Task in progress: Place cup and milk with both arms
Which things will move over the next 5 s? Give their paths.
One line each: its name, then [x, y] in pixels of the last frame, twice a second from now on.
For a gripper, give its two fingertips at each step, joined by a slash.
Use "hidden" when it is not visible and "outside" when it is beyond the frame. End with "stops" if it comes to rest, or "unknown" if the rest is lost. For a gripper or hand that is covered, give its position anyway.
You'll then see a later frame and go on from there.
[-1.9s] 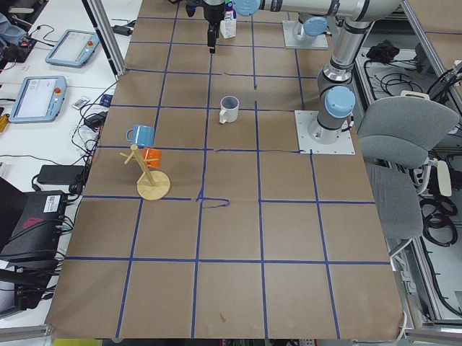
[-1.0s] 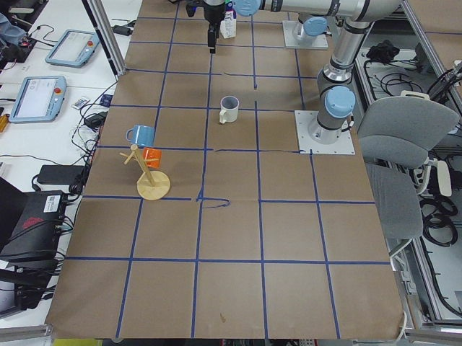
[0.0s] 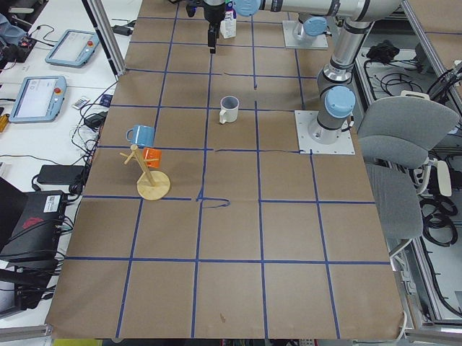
white mug: [229, 110] [229, 110] [229, 110] [229, 110] [229, 110] [229, 110] [228, 111] [225, 109] [218, 106] [212, 102] [214, 92]
robot's left gripper: [214, 54]/[216, 40] [213, 55]/[216, 41] [214, 57]/[217, 43] [218, 76]/[219, 62] [227, 96]/[222, 84] [230, 103]/[223, 91] [231, 104]/[227, 98] [224, 101]/[224, 100] [215, 96]/[215, 96] [210, 92]/[209, 91] [210, 85]/[210, 85]
robot's right gripper: outside outside outside outside outside outside [231, 9]/[224, 2] [232, 11]/[225, 4] [232, 12]/[226, 6] [232, 13]/[226, 7] [228, 10]/[225, 6]

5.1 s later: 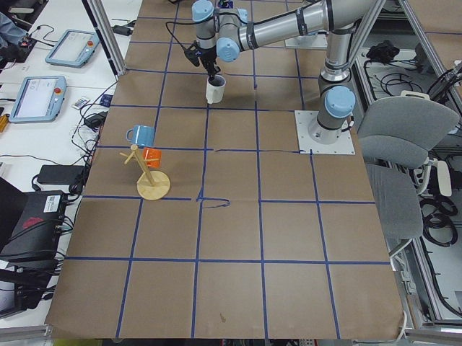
white mug: [215, 89] [219, 82] [218, 74] [216, 66] stops
blue and white milk carton: [226, 19] hidden hidden hidden hidden [215, 40] [214, 42] [211, 44] [209, 46] stops
robot's left gripper: [212, 81]/[212, 81] [220, 66]/[219, 65] [213, 60]/[213, 59] [212, 59]/[212, 59] [216, 59]/[208, 55] [208, 61]/[195, 51] [208, 62]/[200, 48] [212, 55]/[209, 41] [218, 59]/[218, 44] stops
robot's right gripper: [226, 8]/[223, 4] [225, 6]/[223, 2] [223, 3]/outside [219, 4]/[218, 1] [213, 13]/[214, 9] [209, 21]/[210, 17] [210, 27]/[211, 23] [212, 31]/[212, 27] [211, 33]/[211, 28] [209, 32]/[209, 24] [207, 19]/[208, 10]

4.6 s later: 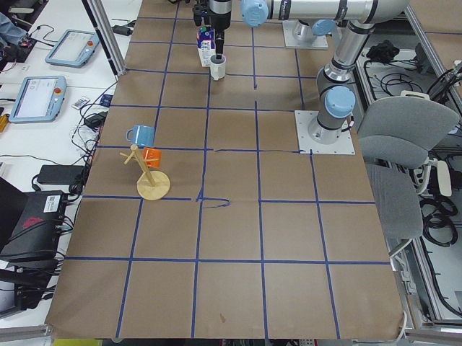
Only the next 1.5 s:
robot's right gripper: [209, 32]/[209, 23] [207, 16]/[208, 7] outside outside

